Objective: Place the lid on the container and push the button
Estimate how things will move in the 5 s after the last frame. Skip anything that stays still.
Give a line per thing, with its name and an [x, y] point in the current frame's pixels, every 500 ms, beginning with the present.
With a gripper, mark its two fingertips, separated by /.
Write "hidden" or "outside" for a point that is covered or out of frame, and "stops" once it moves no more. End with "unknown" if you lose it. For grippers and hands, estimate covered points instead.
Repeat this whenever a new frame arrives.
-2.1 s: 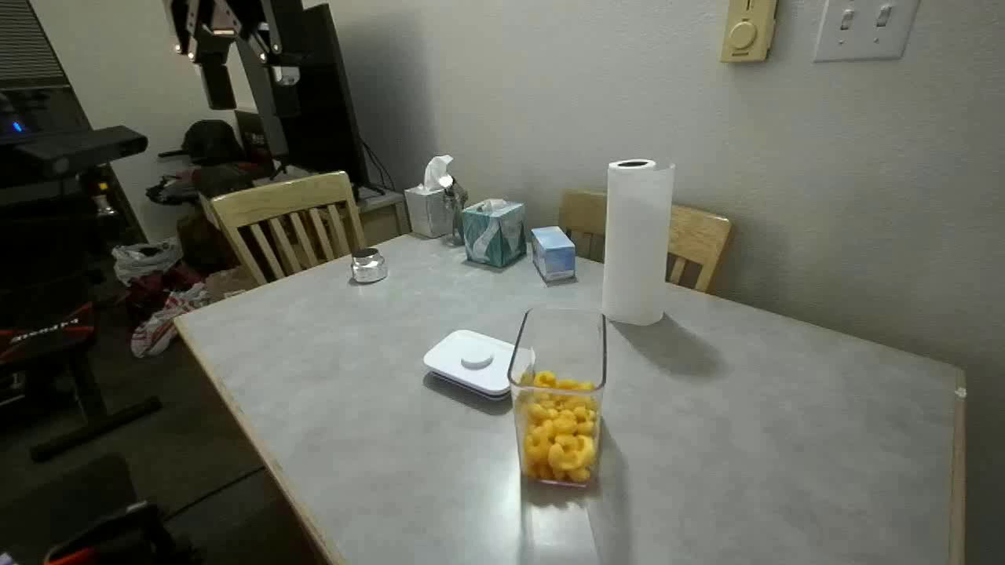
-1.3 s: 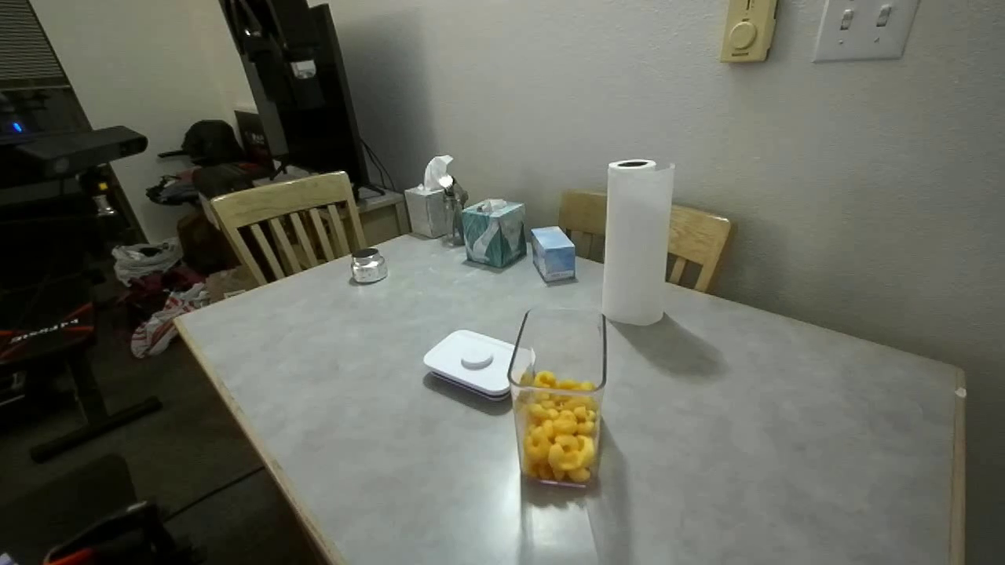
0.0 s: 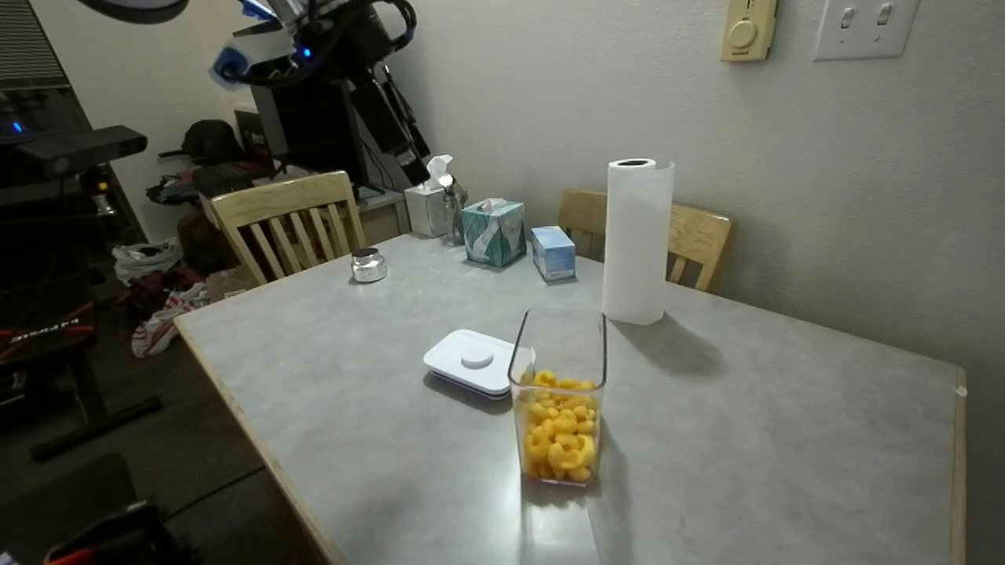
gripper: [425, 179]/[423, 157] [455, 238]/[458, 212] [469, 251]/[472, 224] [472, 292]/[478, 264] [471, 330]/[476, 301] [480, 328]/[485, 300] [479, 327]/[487, 299] [475, 339]/[499, 307] [469, 347]/[501, 317] [463, 352]/[497, 323] [454, 361]/[490, 334]

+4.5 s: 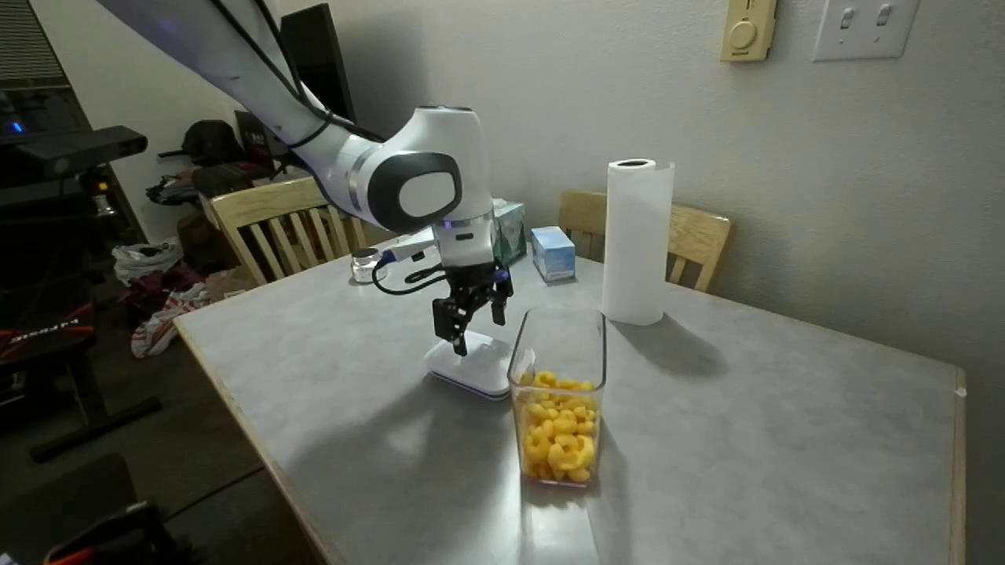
white lid with round button: [477, 364] [477, 364] [477, 364] [477, 364] [478, 363] [479, 363] [478, 355] [476, 345] [474, 342] [479, 361] [479, 361]
gripper: [463, 353]/[496, 324] [454, 361]/[489, 334] [450, 368]/[487, 341] [448, 373]/[485, 347] [452, 372]/[484, 347] [453, 371]/[484, 348] [454, 367]/[485, 343] [450, 345]/[472, 319] [454, 353]/[472, 325] [458, 373]/[479, 344] [454, 376]/[480, 344]

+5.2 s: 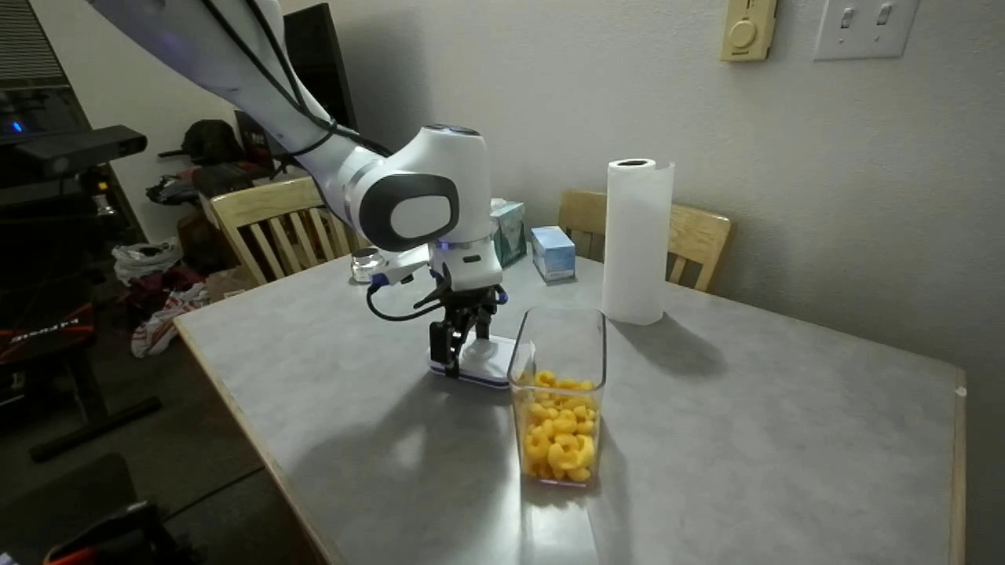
white lid with round button: [479, 361] [479, 359] [479, 361] [479, 361] [478, 360] [471, 353] [454, 333] [450, 334] [458, 335] [471, 317] [468, 287]
gripper: [454, 375]/[480, 344] [452, 370]/[478, 339] [453, 365]/[478, 334] [459, 366]/[481, 337] [465, 363]/[479, 344] [459, 352]/[471, 333] [450, 338]/[451, 319] [448, 340]/[445, 322] [452, 342]/[447, 324] [481, 320]/[462, 308] [485, 282]/[455, 274]

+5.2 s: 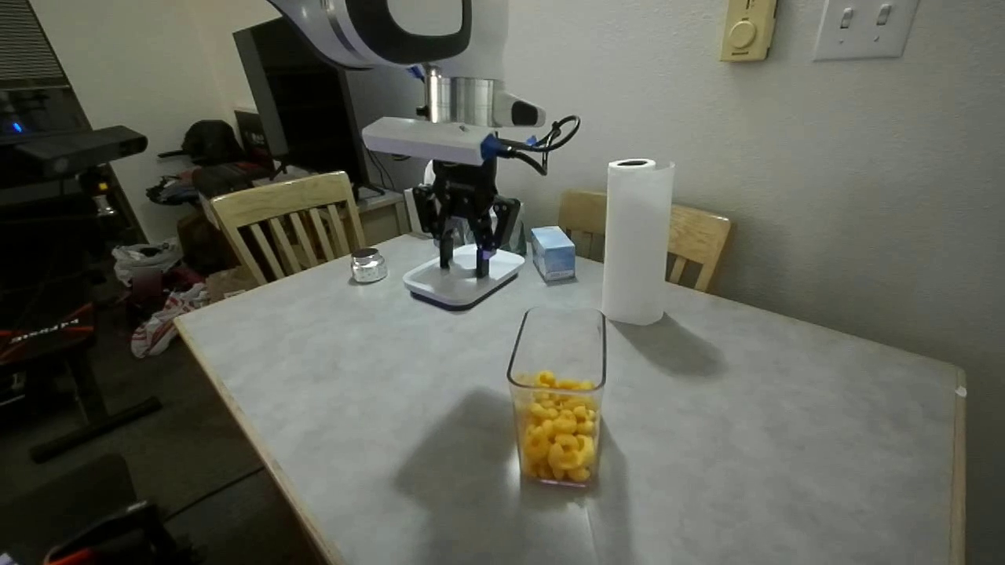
white lid with round button: [463, 276] [465, 277] [481, 273] [505, 272] [520, 296] [537, 322] [548, 328] [549, 331] [549, 334] [548, 338] [545, 343]
gripper: [482, 275]/[450, 267] [484, 277]/[450, 271] [502, 268]/[464, 267] [537, 261]/[494, 262] [544, 286]/[498, 288] [562, 317]/[517, 323] [580, 312]/[536, 320] [584, 323]/[540, 331] [572, 322]/[529, 328] [577, 334]/[531, 341] [570, 333]/[525, 338]

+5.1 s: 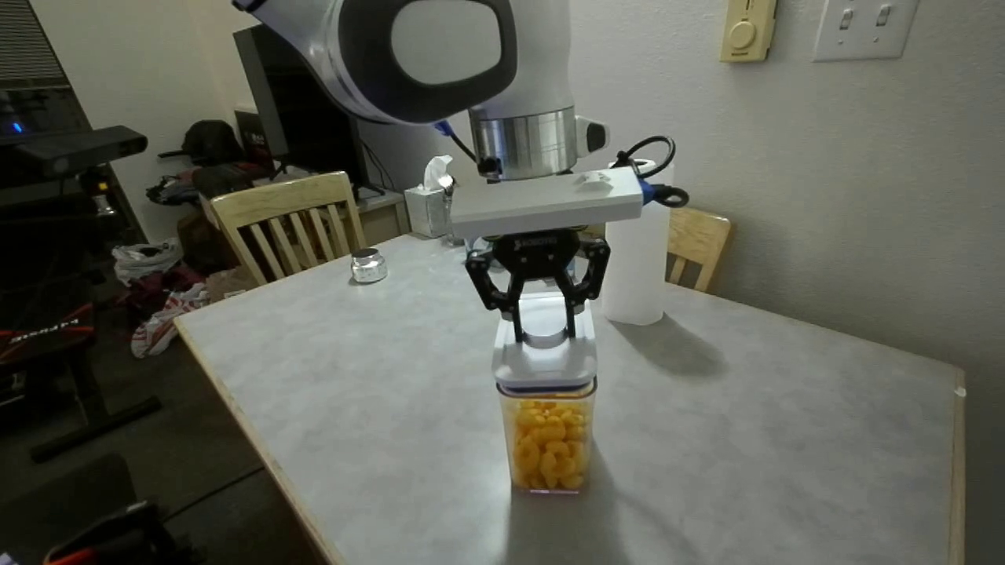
gripper: [569, 332]/[524, 338] [564, 341]/[520, 346] [575, 332]/[507, 339] [572, 300]/[511, 308] [553, 310]/[532, 312] [538, 337]/[538, 337] [538, 346]/[537, 346] [539, 346]/[539, 346] [555, 307]/[555, 307] [566, 273]/[534, 270] [576, 246]/[508, 238]

